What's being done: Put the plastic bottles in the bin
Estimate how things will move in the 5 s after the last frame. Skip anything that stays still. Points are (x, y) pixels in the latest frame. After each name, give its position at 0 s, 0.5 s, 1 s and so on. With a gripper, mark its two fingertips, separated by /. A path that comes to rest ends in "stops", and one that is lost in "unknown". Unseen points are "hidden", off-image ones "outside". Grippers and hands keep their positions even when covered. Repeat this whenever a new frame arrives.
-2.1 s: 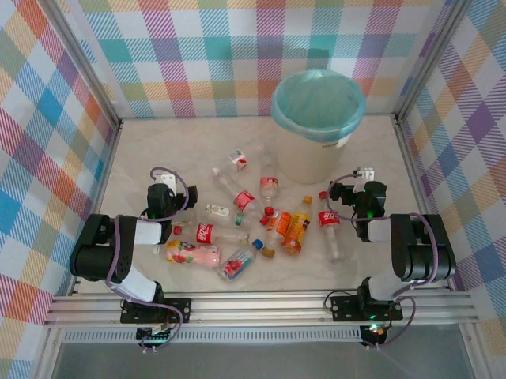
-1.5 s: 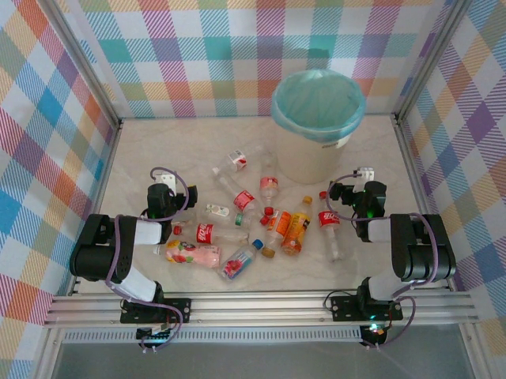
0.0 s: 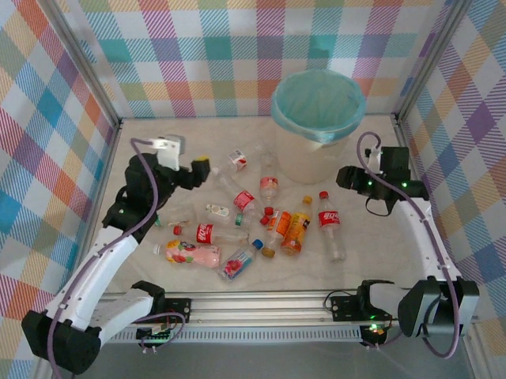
clear Coca-Cola bottle: (331, 228) (331, 228) (331, 228) (331, 228) (331, 229) (336, 225) (343, 219) (335, 179) (317, 98) (307, 88) (300, 119)
robot's left gripper: (182, 152)/(206, 158) (259, 195)/(275, 211) (280, 196)/(295, 212) (279, 195)/(295, 211) (280, 193)/(296, 209) (283, 186)/(299, 203) (285, 170)/(301, 189) (267, 122)/(288, 135) (258, 90)/(278, 94) (263, 92)/(282, 95) (260, 105)/(278, 107)
robot's right gripper: (341, 177)/(359, 182) (325, 199)/(340, 203) (322, 199)/(336, 202) (320, 196)/(331, 198) (319, 199)/(327, 201) (329, 186)/(336, 187) (341, 178)/(349, 179) (333, 129)/(343, 129) (316, 38)/(326, 37) (296, 42)/(306, 40) (286, 98)/(296, 95)

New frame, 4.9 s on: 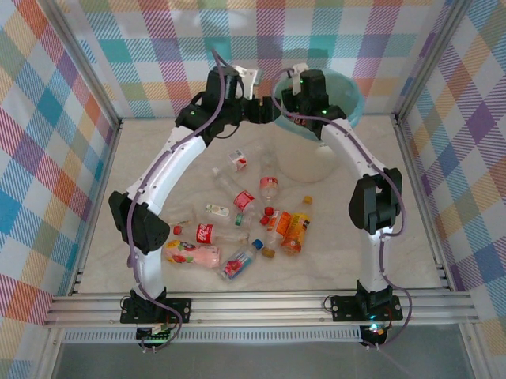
clear bottle with red label and cap: (240, 197) (240, 197) (240, 197) (240, 197) (240, 197) (240, 197) (239, 179) (237, 157) (235, 135) (296, 82) (298, 97)
robot's left gripper: (260, 102)/(279, 104) (256, 104)/(275, 106) (220, 141)/(241, 144) (189, 201)/(211, 200) (177, 204)/(197, 196) (179, 206)/(199, 198) (175, 204)/(195, 198) (167, 181)/(189, 175) (186, 137)/(206, 132) (255, 98)/(273, 98) (284, 94)/(300, 94)
robot's right gripper: (287, 91)/(295, 89) (285, 76)/(301, 72) (273, 93)/(288, 88) (233, 162)/(248, 155) (218, 183)/(234, 175) (215, 194)/(232, 185) (217, 188)/(228, 180) (208, 148)/(220, 139) (211, 113)/(223, 102) (277, 56)/(293, 47) (298, 67)/(314, 61)

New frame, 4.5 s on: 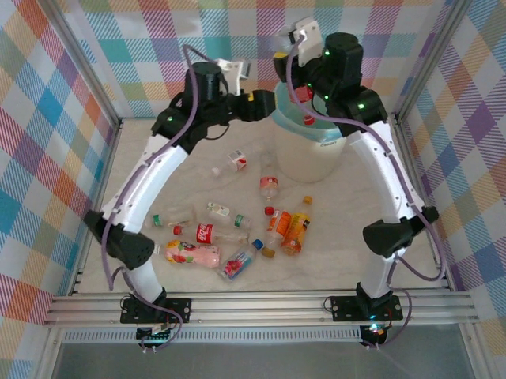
clear bottle with red label and cap: (296, 82) (298, 97) (300, 111) hidden (296, 115) stops
robot's left gripper: (256, 97)/(274, 98) (284, 95)/(300, 95) (277, 106)/(294, 106) (276, 105)/(293, 106) (256, 104)/(274, 107) (202, 177)/(224, 181) (203, 210)/(223, 214) (248, 218)/(265, 227) (274, 226)/(289, 239) (282, 233)/(295, 246) (282, 238)/(294, 250)
robot's right gripper: (278, 56)/(294, 47) (298, 67)/(313, 61) (290, 86)/(308, 80) (288, 90)/(308, 84) (280, 87)/(299, 80) (248, 162)/(263, 155) (282, 201)/(299, 199) (310, 203)/(325, 209) (310, 199)/(322, 207) (305, 200)/(315, 208) (304, 200)/(312, 207)

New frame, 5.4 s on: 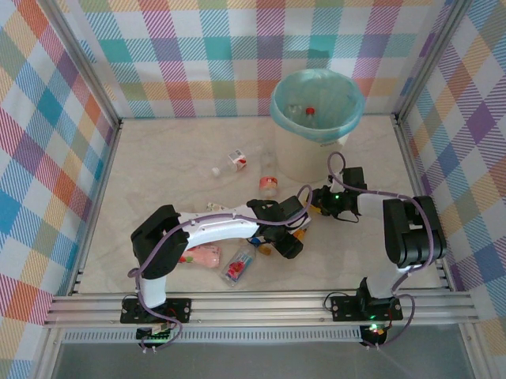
orange juice bottle with yellow cap: (300, 226) (316, 204) (330, 169) (333, 98) (305, 88) (307, 105) hidden hidden (330, 126) hidden (330, 126)
clear bottle with orange label and gold cap: (274, 230) (277, 230) (281, 233) (291, 238) (297, 240) (296, 239) (291, 237) (284, 234) (284, 234) (290, 236) (294, 238)
robot's left gripper: (282, 238)/(294, 250) (290, 209)/(304, 224) (285, 157)/(305, 172) (276, 106)/(297, 112) (269, 96)/(287, 95) (267, 103)/(285, 102) (268, 110)/(286, 109) (266, 110)/(284, 109) (264, 111)/(282, 110) (255, 104)/(274, 105) (245, 170)/(263, 182)
robot's right gripper: (306, 201)/(310, 204) (324, 183)/(329, 186) (351, 128)/(358, 129) (352, 55)/(360, 55) (306, 49)/(315, 47) (299, 74)/(306, 72) (294, 91)/(305, 87) (294, 88)/(310, 83) (297, 79)/(316, 74) (302, 100)/(321, 97) (307, 188)/(327, 189)

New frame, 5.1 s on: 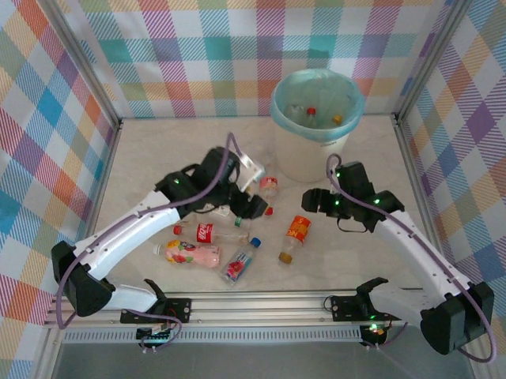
clear bottle with orange label and gold cap: (295, 238) (292, 237) (289, 236) (290, 233) (296, 219) (311, 158) (315, 94) (310, 88) (301, 98) (308, 98) (313, 99)
robot's left gripper: (250, 189)/(265, 204) (261, 222)/(273, 240) (265, 224)/(276, 242) (264, 223)/(276, 241) (271, 208)/(283, 226) (270, 136)/(289, 153) (258, 79)/(280, 84) (259, 86)/(277, 84) (260, 90)/(277, 87) stops
robot's right gripper: (305, 201)/(325, 205) (295, 214)/(314, 223) (289, 218)/(306, 228) (286, 220)/(299, 228) (292, 202)/(304, 208) (310, 133)/(326, 134) (314, 70)/(335, 66) (298, 65)/(317, 60) (290, 81)/(306, 78) (300, 85)/(323, 82) (300, 85)/(321, 83)

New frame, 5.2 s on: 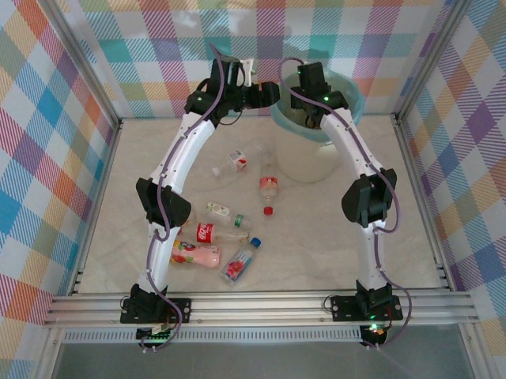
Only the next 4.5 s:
clear red-capped bottle with pale red label: (269, 181) (269, 181) (269, 181) (269, 181) (269, 181) (267, 180) (262, 179) (246, 170) (235, 150) (252, 154)
robot's left gripper: (260, 95)/(277, 92) (259, 99)/(276, 96) (235, 97)/(254, 97) (215, 168)/(234, 171) (235, 191)/(254, 191) (252, 186)/(271, 184) (257, 192)/(272, 190) (237, 179)/(253, 179) (225, 158)/(240, 166) (248, 164)/(259, 179)
robot's right gripper: (301, 95)/(321, 94) (302, 103)/(321, 105) (295, 80)/(315, 82) (264, 134)/(284, 131) (282, 166)/(301, 164) (292, 165)/(315, 162) (289, 169)/(312, 164) (283, 161)/(306, 156) (271, 149)/(292, 140) (276, 157)/(294, 135)

